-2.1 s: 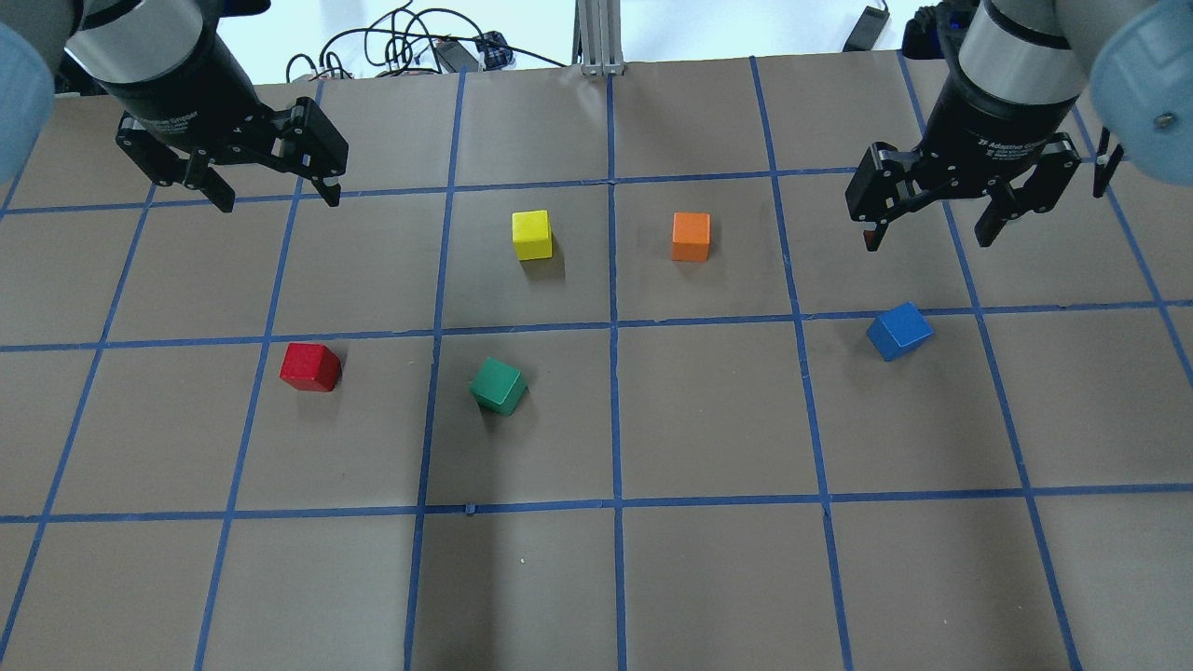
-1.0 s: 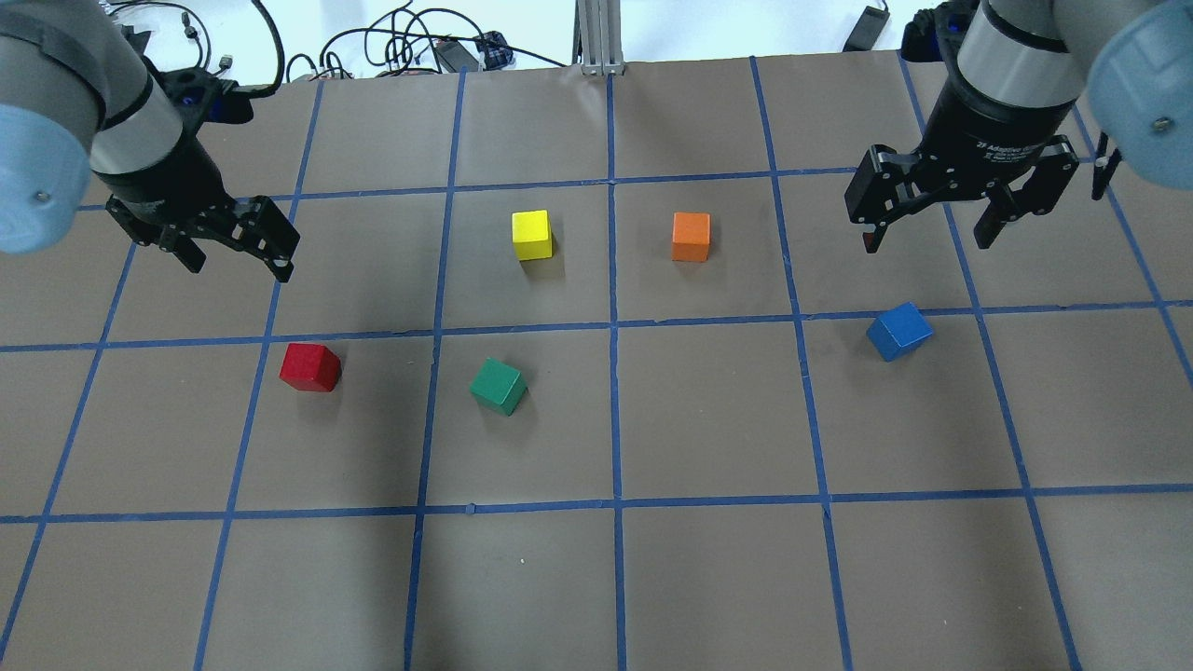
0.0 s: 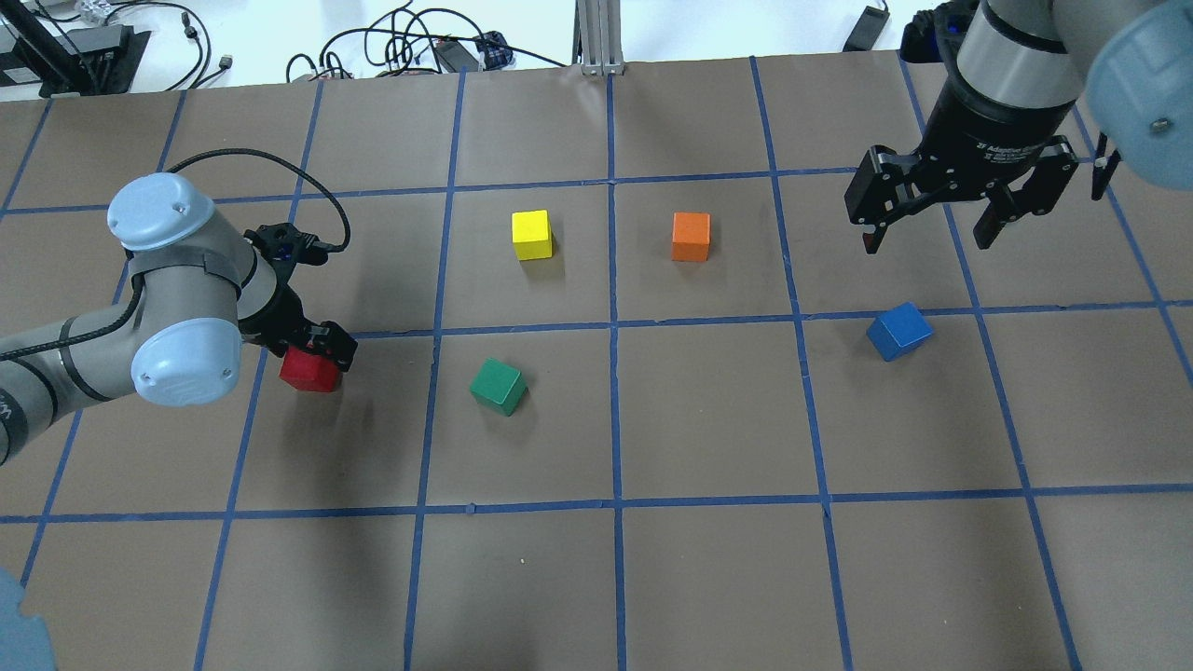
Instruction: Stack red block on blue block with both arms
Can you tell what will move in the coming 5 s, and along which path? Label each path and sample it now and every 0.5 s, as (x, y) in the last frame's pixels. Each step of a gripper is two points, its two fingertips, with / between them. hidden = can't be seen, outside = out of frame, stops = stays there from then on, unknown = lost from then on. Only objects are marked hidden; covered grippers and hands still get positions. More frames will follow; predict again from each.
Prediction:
red block: (309, 367) (309, 367) (306, 364) (395, 306) (465, 289) (522, 300) (579, 310) (608, 315) stops
robot's left gripper: (287, 350)/(346, 363) (289, 354)/(345, 365) (292, 359)/(328, 365) (355, 306)/(394, 306) (502, 287)/(542, 281) (574, 313)/(613, 307) (583, 311)/(627, 302) (549, 261)/(617, 245) (357, 193)/(440, 190) (254, 189)/(353, 190) (246, 200)/(344, 197)
robot's right gripper: (872, 246)/(975, 241) (872, 246)/(975, 242) (872, 246)/(975, 242) (873, 245)/(975, 241) (873, 245)/(976, 241) (873, 245)/(975, 241) (873, 246)/(976, 241) (871, 249)/(973, 244) (865, 239)/(964, 235) (797, 219)/(886, 213) (715, 226)/(796, 223)

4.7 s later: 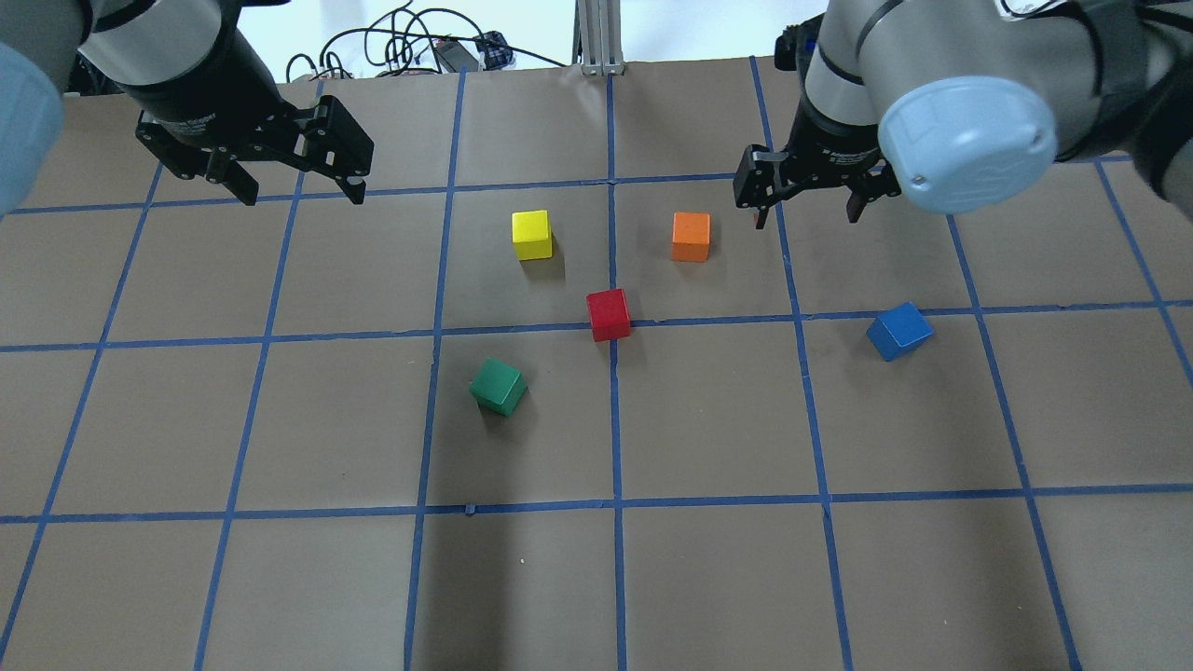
red block: (608, 315) (608, 315) (608, 315) (608, 315) (608, 315) (608, 315) (608, 315) (611, 314) (626, 303) (721, 271) (815, 256)
robot's right gripper: (763, 221)/(849, 215) (696, 229)/(776, 228) (637, 245)/(711, 245) (605, 269)/(674, 267) (591, 279)/(657, 277) (584, 292)/(649, 292) (581, 299)/(646, 301) (588, 304)/(642, 304) (607, 297)/(646, 297) (692, 262)/(735, 262) (803, 243)/(849, 241)

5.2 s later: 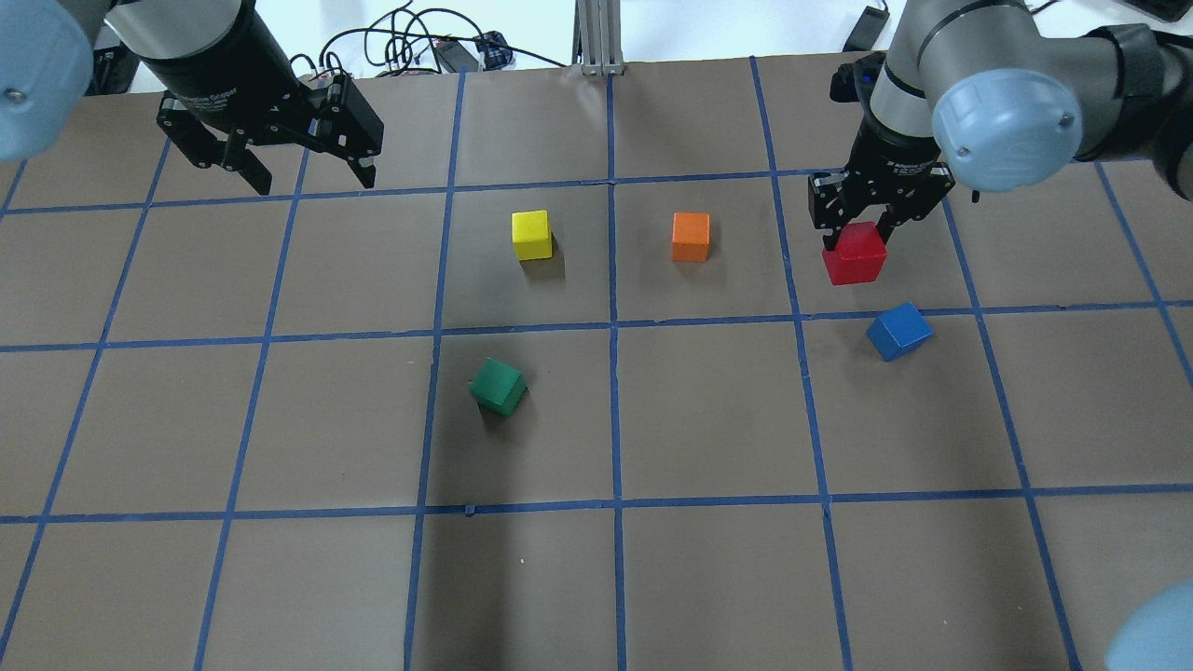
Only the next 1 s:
red block: (854, 254) (895, 268) (921, 287)
robot's right gripper: (832, 244)/(877, 240) (879, 260)/(921, 252) (902, 280)/(941, 268)

